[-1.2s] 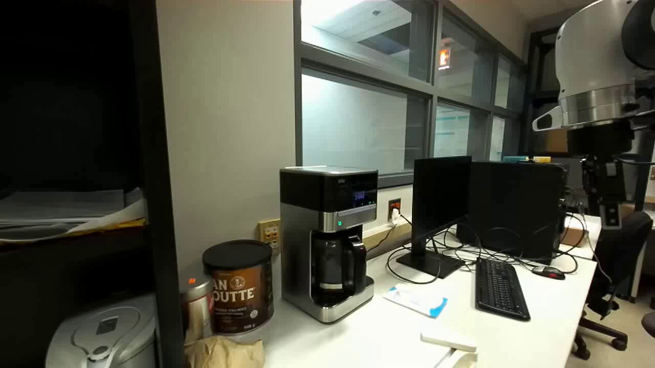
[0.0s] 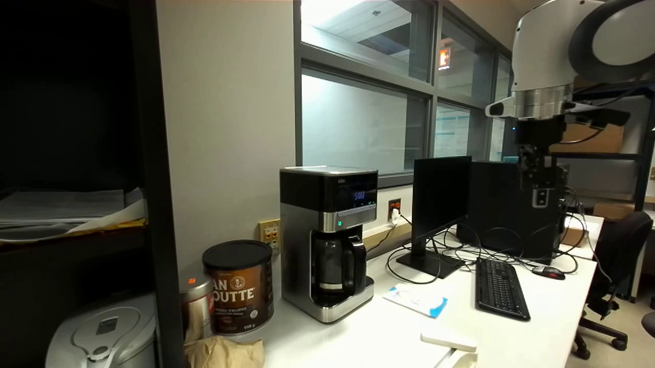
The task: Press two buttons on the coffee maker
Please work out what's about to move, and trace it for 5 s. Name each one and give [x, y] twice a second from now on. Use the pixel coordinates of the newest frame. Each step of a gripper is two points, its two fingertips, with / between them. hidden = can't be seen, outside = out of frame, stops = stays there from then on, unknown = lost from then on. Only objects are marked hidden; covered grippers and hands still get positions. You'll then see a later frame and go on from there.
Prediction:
gripper: [529, 190]/[540, 206] [460, 198]/[466, 207] [429, 201]/[429, 202] [410, 206]/[410, 207] [395, 208]/[395, 208] [381, 213]/[381, 213] [373, 213]/[373, 213] [373, 213]/[373, 213] [373, 212]/[373, 212] [373, 211]/[373, 212] [372, 197]/[372, 198]

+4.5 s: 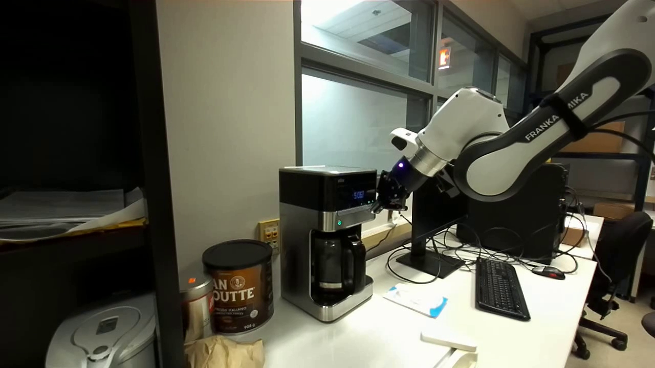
gripper: [373, 211]/[373, 211] [372, 197]/[372, 197] [371, 196]/[371, 196] [375, 211]/[375, 211] [369, 214]/[369, 214] [356, 222]/[357, 222] [346, 224]/[346, 224] stops

